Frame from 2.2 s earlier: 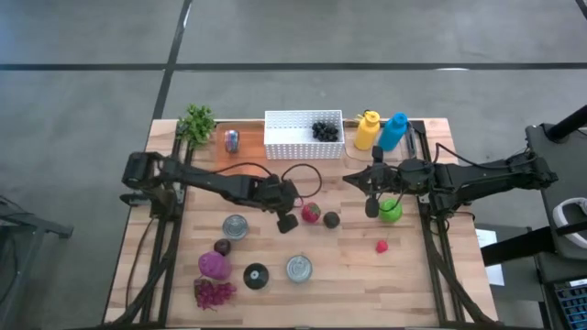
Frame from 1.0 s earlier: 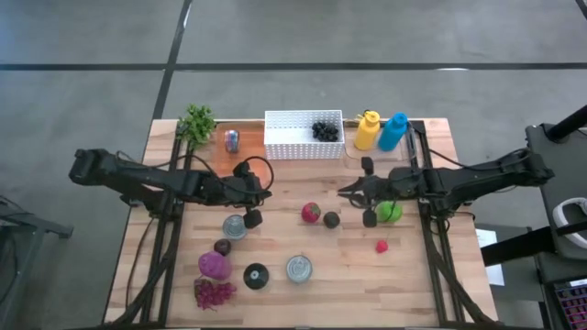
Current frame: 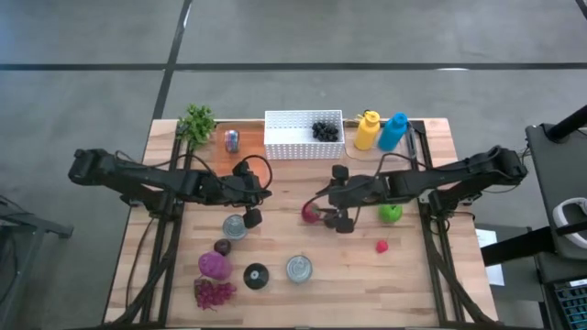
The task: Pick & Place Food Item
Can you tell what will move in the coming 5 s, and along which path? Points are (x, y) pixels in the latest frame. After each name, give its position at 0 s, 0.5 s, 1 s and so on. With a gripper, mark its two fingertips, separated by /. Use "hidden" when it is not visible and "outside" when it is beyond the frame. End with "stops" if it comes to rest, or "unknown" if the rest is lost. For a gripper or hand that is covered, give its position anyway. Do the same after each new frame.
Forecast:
robot's right gripper: (317, 209)/(316, 196) (314, 210)/(314, 197) (314, 210)/(314, 197) (314, 210)/(314, 197) (312, 214)/(313, 201) (311, 216)/(312, 203) (311, 220)/(313, 201) (310, 220)/(313, 199) (309, 222)/(311, 201) (308, 225)/(309, 205) (309, 223)/(309, 208)

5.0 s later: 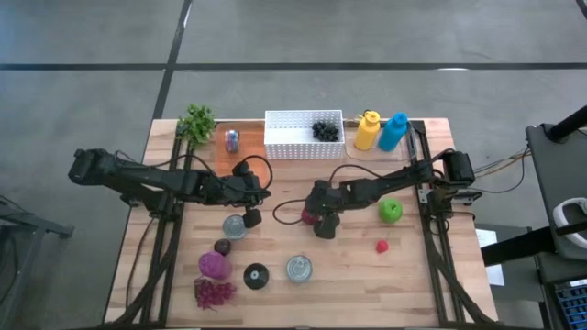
red fruit with green top: (310, 215) (310, 215) (309, 215) (306, 210) (305, 201) (309, 179) (316, 148) (312, 133) hidden hidden hidden
robot's right gripper: (309, 223)/(309, 208) (309, 223)/(308, 208) (307, 222)/(307, 207) (305, 220)/(305, 205) (304, 209)/(304, 193) (307, 187)/(310, 170) (312, 157)/(319, 142) (312, 133)/(321, 122) (301, 135)/(310, 124) (301, 136)/(310, 125) (299, 139)/(310, 125)

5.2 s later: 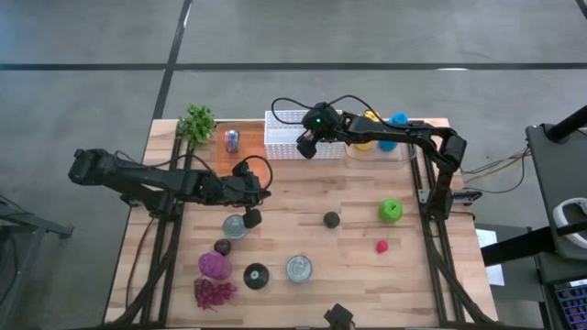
robot's right gripper: (299, 140)/(310, 125) (300, 138)/(311, 122) (309, 157)/(319, 137) (328, 182)/(337, 161) (332, 202)/(338, 181) (337, 218)/(338, 197) (333, 223)/(331, 203) (328, 229)/(326, 209) stops

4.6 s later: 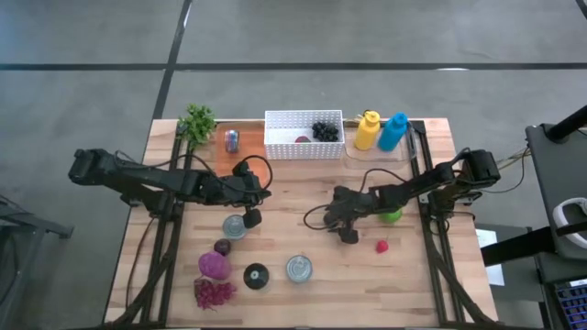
dark round avocado: (331, 220) (331, 220) (331, 220) (330, 218) (329, 212) (331, 195) (331, 188) (329, 180) (319, 159) (307, 135) (305, 130)
robot's right gripper: (327, 231)/(325, 211) (327, 229)/(325, 213) (327, 228)/(325, 215) (327, 228)/(325, 214) (325, 224)/(322, 210) (326, 202)/(327, 186) (324, 195)/(325, 180) (323, 194)/(324, 178) (313, 157)/(319, 144) (296, 141)/(302, 129) (295, 134)/(302, 123)

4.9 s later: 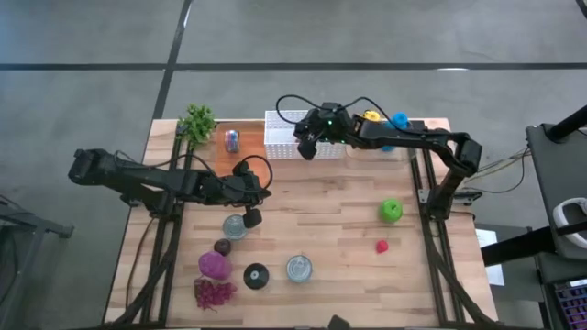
robot's left gripper: (271, 193)/(271, 194) (271, 193)/(271, 194) (271, 193)/(271, 194) (271, 193)/(271, 194) (271, 193)/(271, 194) (271, 193)/(271, 194) (271, 194)/(271, 195) (268, 199)/(269, 201) (261, 197)/(261, 199) (260, 208)/(260, 209) (258, 218)/(258, 220)
robot's right gripper: (294, 135)/(301, 124) (298, 131)/(305, 121) (299, 132)/(306, 123) (298, 134)/(307, 122) (302, 135)/(312, 121) (298, 148)/(304, 130) (303, 173)/(305, 154) (315, 202)/(314, 182) (316, 207)/(314, 186) (317, 212)/(315, 192) (320, 223)/(316, 202)

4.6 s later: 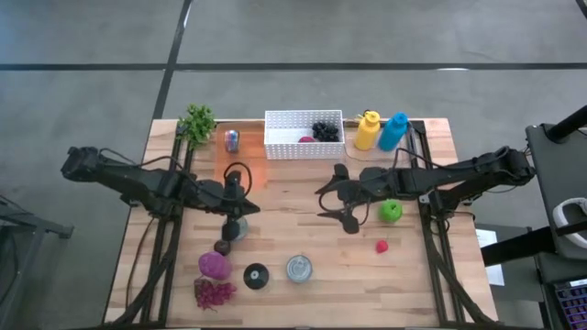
robot's left gripper: (260, 210)/(260, 211) (257, 223)/(256, 225) (248, 245)/(247, 247) (251, 250)/(250, 252) (249, 252)/(248, 254) (242, 266)/(239, 270) (255, 266)/(246, 278) (261, 271)/(254, 282) stops
robot's right gripper: (318, 214)/(315, 195) (321, 225)/(317, 204) (323, 232)/(318, 211) stops

